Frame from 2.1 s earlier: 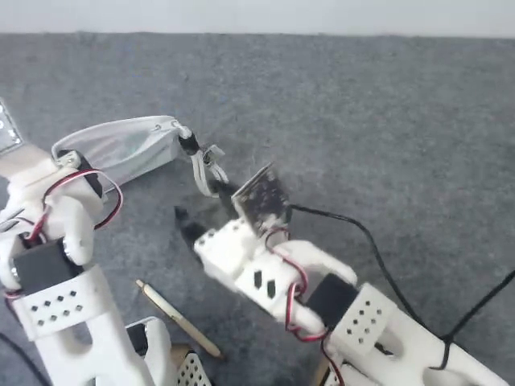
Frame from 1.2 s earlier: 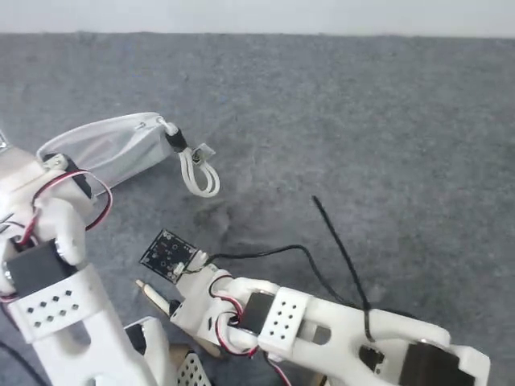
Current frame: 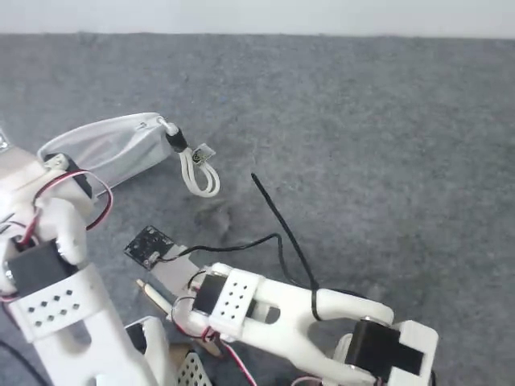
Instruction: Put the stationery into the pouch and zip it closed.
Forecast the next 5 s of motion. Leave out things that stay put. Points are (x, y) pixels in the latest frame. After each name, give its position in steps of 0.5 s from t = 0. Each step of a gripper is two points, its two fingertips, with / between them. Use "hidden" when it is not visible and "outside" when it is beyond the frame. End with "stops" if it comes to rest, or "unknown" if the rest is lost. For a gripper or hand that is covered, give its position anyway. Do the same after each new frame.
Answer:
white mesh zipper pouch: (108, 150) (97, 154) (87, 158) (76, 162) (59, 166) (55, 166) (64, 163) (79, 157) (150, 153) (163, 158) (143, 159)
beige and white pen: (179, 318) (179, 318) (179, 318) (179, 318) (179, 318) (182, 314) (201, 289) (231, 251) (287, 234) (299, 227) (295, 230)
left gripper: (41, 159)/(47, 155) (30, 164)/(36, 160) (19, 169)/(25, 165) (8, 175)/(14, 170) (0, 181)/(3, 175) (0, 182)/(2, 176) (5, 174)/(9, 169) (14, 161)/(21, 157) (87, 142)/(94, 138) (95, 143)/(103, 140) (71, 156)/(77, 152)
right gripper: (170, 320)/(196, 299) (170, 321)/(195, 301) (171, 322)/(194, 302) (171, 323)/(193, 304) (175, 324)/(188, 312) (178, 317)/(186, 310) (196, 290)/(204, 283) (224, 250)/(234, 244) (281, 230)/(290, 227) (292, 223)/(302, 220) (288, 224)/(298, 221)

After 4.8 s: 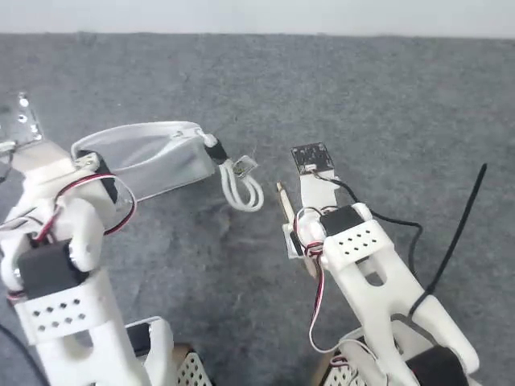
white mesh zipper pouch: (145, 159) (140, 159) (134, 158) stops
beige and white pen: (296, 230) (294, 231) (291, 232) (301, 248) (308, 247) (289, 213) (246, 164) (208, 126) (176, 108) (145, 90) (136, 111)
left gripper: (74, 155)/(80, 151) (66, 157)/(73, 153) (59, 159)/(65, 155) stops
right gripper: (289, 226)/(299, 222) (286, 222)/(296, 218) (284, 218)/(294, 215) (291, 227)/(302, 224) (297, 223)/(308, 220) (277, 188)/(290, 185) (230, 142)/(246, 138) (190, 114)/(210, 106) (159, 99)/(181, 89) (128, 84)/(153, 71) (118, 101)/(139, 89)

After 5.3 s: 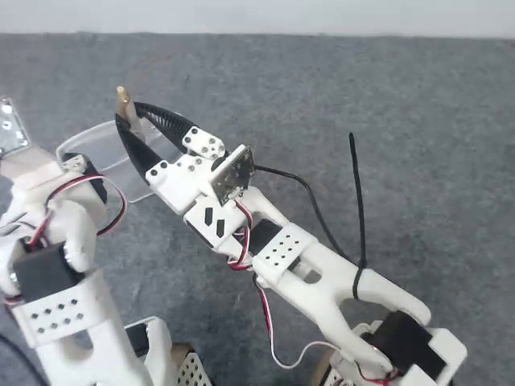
beige and white pen: (134, 125) (146, 150) (147, 155) (148, 159) (150, 164) (149, 162) (149, 167) hidden hidden hidden hidden
right gripper: (116, 113)/(134, 102) (121, 110)/(152, 81) (135, 119)/(157, 100) (142, 129)/(156, 118) (140, 140)/(148, 134) (155, 130)/(163, 125) (144, 139)/(151, 134) (163, 162)/(171, 150) (187, 182)/(196, 162) (191, 178)/(206, 159) (194, 173)/(216, 157)

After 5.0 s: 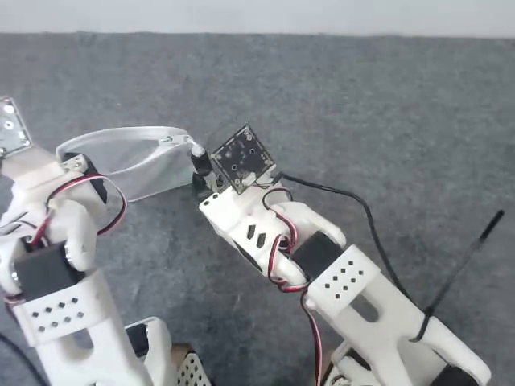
white mesh zipper pouch: (133, 161) (132, 161) (131, 159) (131, 159) (131, 159) (131, 159) (131, 159) (140, 161) (169, 169) (213, 179) (244, 184)
beige and white pen: hidden hidden hidden hidden hidden hidden hidden hidden (166, 178) (210, 186) (237, 189)
left gripper: (60, 158)/(66, 154) (59, 157)/(66, 153) (58, 154)/(64, 150) (58, 154)/(64, 150) (58, 154)/(64, 150) (58, 154)/(64, 150) (58, 154)/(64, 150) (70, 153)/(96, 144) (110, 152)/(158, 146) (168, 155)/(220, 168) (174, 177)/(225, 198)
right gripper: (194, 173)/(216, 157) (183, 165)/(209, 139) (187, 171)/(210, 146) (185, 169)/(206, 147) (183, 165)/(203, 144) (183, 163)/(201, 142) (186, 157)/(202, 141) (188, 186)/(202, 172) (193, 235)/(208, 218) (206, 265)/(222, 245) (226, 250)/(244, 233)

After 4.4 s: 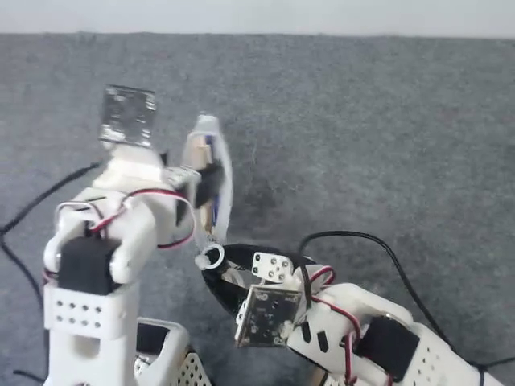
white mesh zipper pouch: (207, 179) (238, 183) (268, 188) (293, 192) (293, 194) (293, 195) (288, 186) (277, 169) stops
beige and white pen: (204, 185) (231, 189) (258, 192) (280, 195) (279, 197) (278, 200) (278, 199) hidden hidden hidden hidden
left gripper: (167, 151)/(219, 162) (173, 172)/(224, 192) (179, 194)/(229, 223) (190, 208)/(239, 246) (219, 202)/(261, 245) (240, 202)/(267, 240) (246, 201)/(260, 223) (240, 200)/(252, 209) stops
right gripper: (202, 268)/(217, 248) (222, 253)/(239, 235) (243, 237)/(262, 222) (259, 226)/(279, 213) (258, 230)/(278, 216) (258, 234)/(278, 220) (262, 228)/(281, 216) (273, 212)/(288, 200) (291, 186)/(300, 173) (292, 192)/(315, 177) (271, 206)/(296, 185)

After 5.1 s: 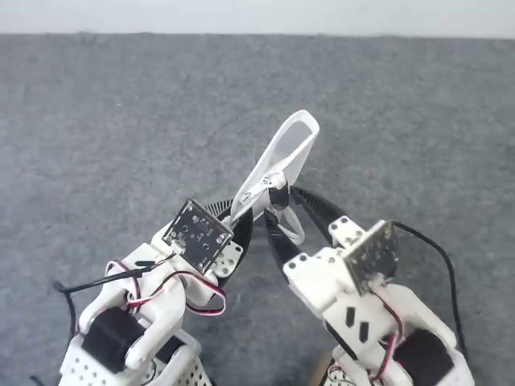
white mesh zipper pouch: (275, 169) (276, 168) (277, 168) (278, 167) (278, 166) (281, 167) (284, 167) (280, 167) (258, 165) (185, 158) (177, 165)
left gripper: (239, 199)/(250, 207) (240, 199)/(251, 207) (240, 199)/(251, 207) (241, 199)/(252, 207) (241, 199)/(252, 206) (242, 199)/(252, 206) (243, 199)/(254, 206) (238, 197)/(249, 205) (216, 192)/(228, 197) (153, 177)/(170, 175) (149, 187)/(188, 186)
right gripper: (266, 209)/(291, 187) (273, 194)/(295, 176) (281, 179)/(299, 165) (291, 162)/(306, 152) (312, 140)/(327, 130) (332, 124)/(347, 116) (344, 120)/(358, 111) (347, 120)/(369, 118) (345, 123)/(382, 128) (334, 135)/(394, 142) (334, 138)/(394, 145)

